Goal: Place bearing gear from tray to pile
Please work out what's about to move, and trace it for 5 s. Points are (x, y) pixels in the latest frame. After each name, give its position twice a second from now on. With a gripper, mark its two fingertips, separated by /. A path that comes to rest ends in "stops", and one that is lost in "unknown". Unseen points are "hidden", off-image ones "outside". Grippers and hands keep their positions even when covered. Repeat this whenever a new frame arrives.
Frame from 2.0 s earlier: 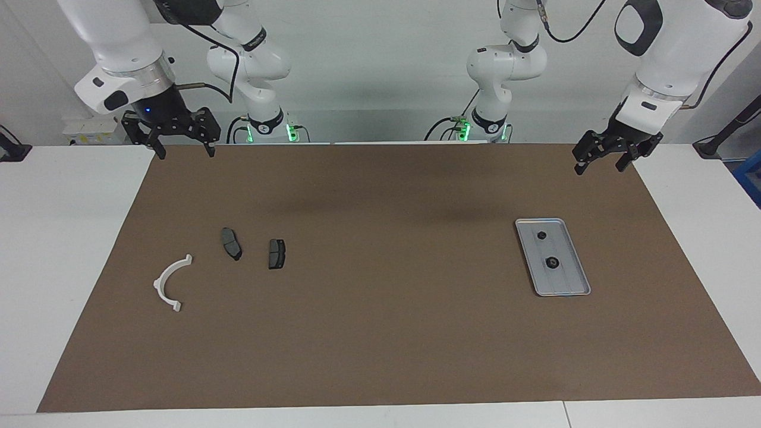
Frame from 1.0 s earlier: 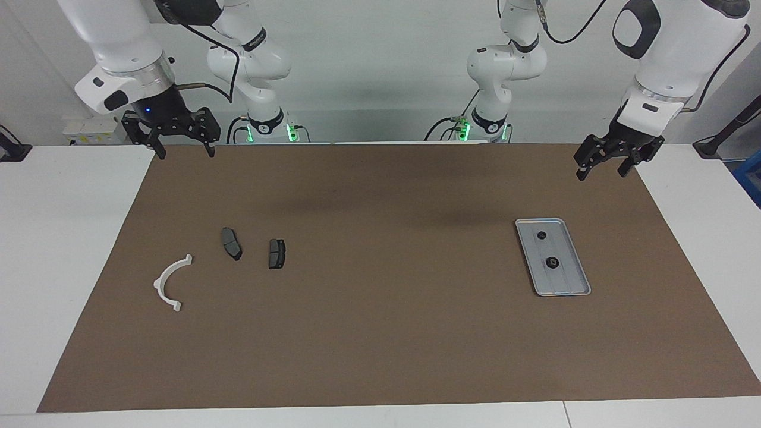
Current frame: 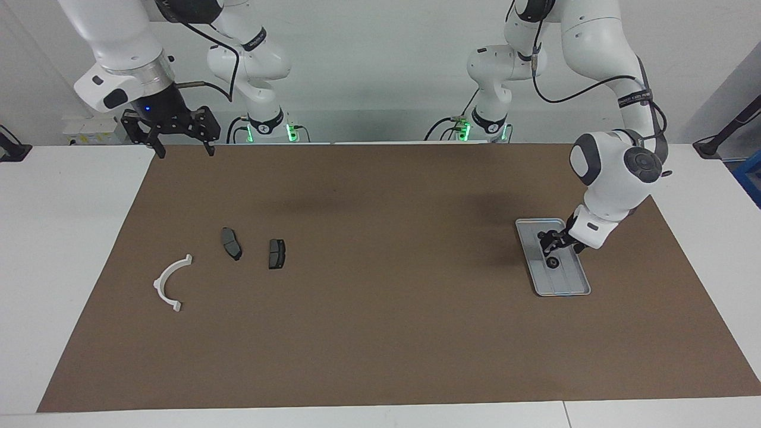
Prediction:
larger black bearing gear: (552, 263) (552, 263) (552, 263) (552, 263) (527, 261) (449, 257) (417, 255) stops
robot's left gripper: (548, 255)/(576, 251) (543, 260)/(568, 256) (543, 263)/(565, 260) (545, 266)/(562, 263) (543, 263)/(554, 261) (437, 260)/(448, 256) (415, 260)/(426, 256) (416, 260)/(427, 256) (424, 258)/(453, 247) (505, 240)/(535, 235) (533, 238)/(557, 236)
robot's right gripper: (164, 155)/(210, 153) (162, 150)/(209, 148) (163, 150)/(209, 148) (181, 159)/(226, 155) (213, 191)/(254, 188) (226, 237)/(265, 234) (227, 242)/(265, 239) (227, 242)/(265, 239) (236, 240)/(273, 239) (305, 225)/(339, 231) (362, 222)/(394, 231)

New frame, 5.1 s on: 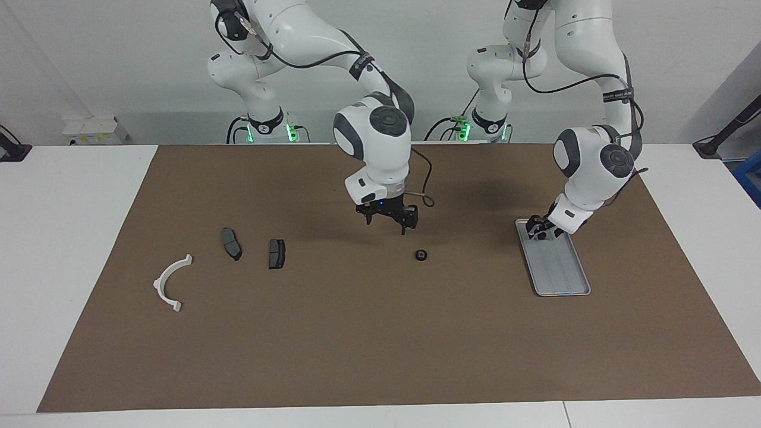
larger black bearing gear: (421, 254) (421, 254) (421, 254) (421, 254) (421, 254) (421, 254) (409, 257) (341, 263) (269, 279) (249, 301) (246, 309)
smaller black bearing gear: (541, 235) (541, 235) (541, 235) (541, 235) (541, 235) (547, 233) (546, 233) (499, 238) (443, 248) (425, 259) (427, 259)
robot's left gripper: (532, 238)/(556, 236) (532, 236)/(552, 234) (533, 237)/(551, 235) (533, 237)/(551, 236) (535, 237)/(547, 236) (542, 236)/(549, 235) (551, 235)/(558, 234) (511, 238)/(519, 236) (425, 252)/(433, 249) (423, 262)/(430, 260) (423, 262)/(430, 259)
robot's right gripper: (370, 224)/(402, 233) (397, 239)/(428, 249) (403, 244)/(433, 254) (406, 247)/(436, 256) (406, 250)/(435, 259) (416, 254)/(428, 257) (414, 255)/(425, 259) (333, 258)/(347, 259) (253, 282)/(268, 280) (241, 305)/(255, 302) (240, 311)/(253, 308)

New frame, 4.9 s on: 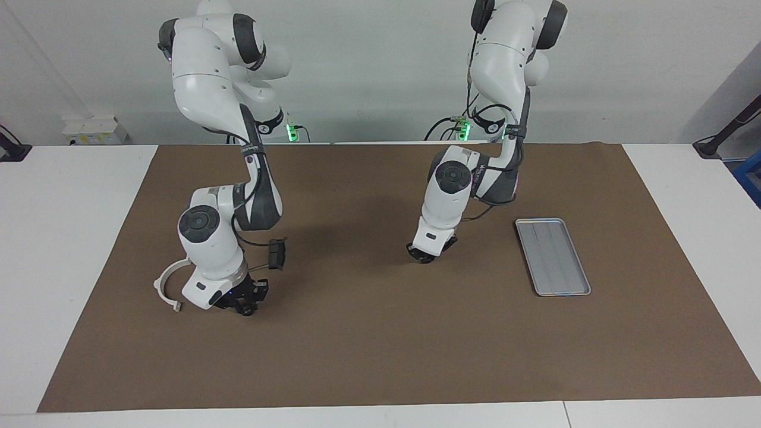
smaller black bearing gear: (427, 259) (427, 259) (427, 259) (427, 259) (427, 259) (427, 259) (427, 259) (427, 259) (404, 262) (336, 270) (283, 298)
robot's left gripper: (423, 262)/(430, 260) (428, 266)/(453, 257) (528, 224)/(559, 214) (547, 202)/(578, 193) (563, 189)/(595, 182) (561, 189)/(594, 182) (569, 171)/(604, 165) stops
robot's right gripper: (240, 311)/(254, 308) (236, 310)/(260, 305) (288, 271)/(324, 271) (381, 231)/(414, 238) (399, 238)/(430, 246) (408, 249)/(439, 258) (411, 254)/(439, 262) (420, 259)/(429, 262) (414, 260)/(422, 263) (323, 265)/(332, 266) (278, 302)/(287, 301)

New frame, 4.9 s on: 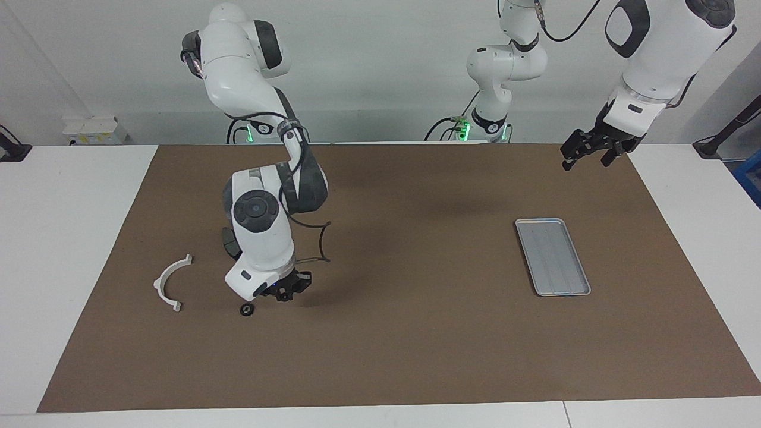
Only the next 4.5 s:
robot's right gripper: (279, 299)/(289, 298) (277, 305)/(286, 305) (278, 306)/(287, 306) (273, 305)/(292, 304) (262, 303)/(297, 301) (239, 295)/(277, 291) (190, 216)/(234, 210) (179, 149)/(223, 145) stops

